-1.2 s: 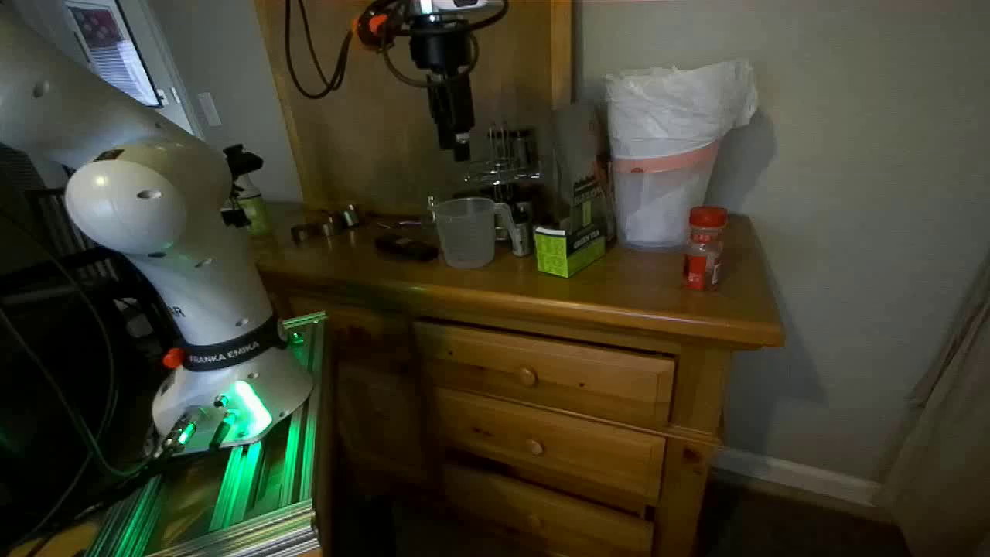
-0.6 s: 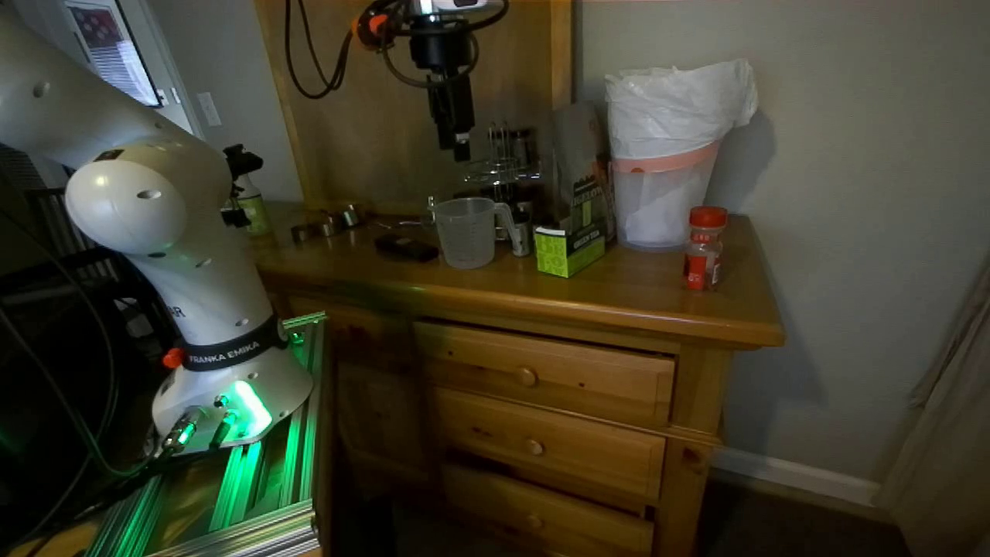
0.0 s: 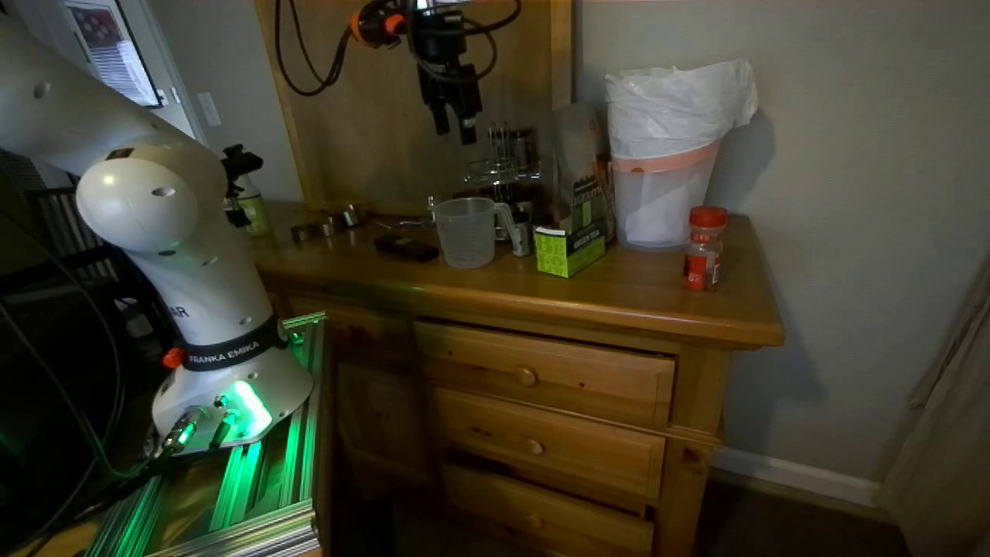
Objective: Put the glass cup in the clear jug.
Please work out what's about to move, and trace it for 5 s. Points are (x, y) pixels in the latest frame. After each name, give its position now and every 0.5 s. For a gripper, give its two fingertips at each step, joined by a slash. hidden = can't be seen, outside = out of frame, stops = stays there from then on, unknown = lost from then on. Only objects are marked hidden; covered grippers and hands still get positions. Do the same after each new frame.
gripper: (470, 143)/(446, 135) (456, 120)/(422, 113) (443, 119)/(405, 113) (429, 120)/(390, 116) (426, 140)/(388, 134) (428, 155)/(391, 146) (425, 174)/(389, 167) (435, 183)/(401, 182) (431, 192)/(405, 192) (432, 198)/(410, 198) (424, 204)/(420, 204)

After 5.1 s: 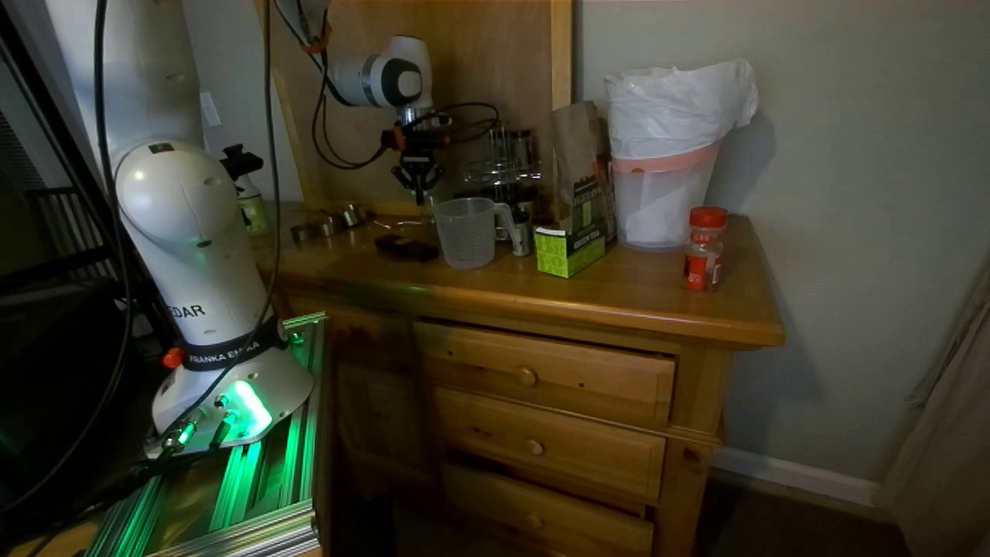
clear glass cup: (441, 215) (429, 202) (411, 179) (399, 161) (400, 155) (410, 163) (438, 178) (450, 191) (456, 212) (460, 226) (461, 232)
gripper: (422, 204)/(420, 204) (415, 193)/(413, 193) (390, 162)/(388, 162) (375, 150)/(373, 150) (376, 143)/(374, 143) (393, 150)/(391, 150) (422, 163)/(420, 163) (435, 176)/(434, 176) (443, 196)/(441, 195) (445, 212)/(443, 211) (448, 216)/(444, 215)

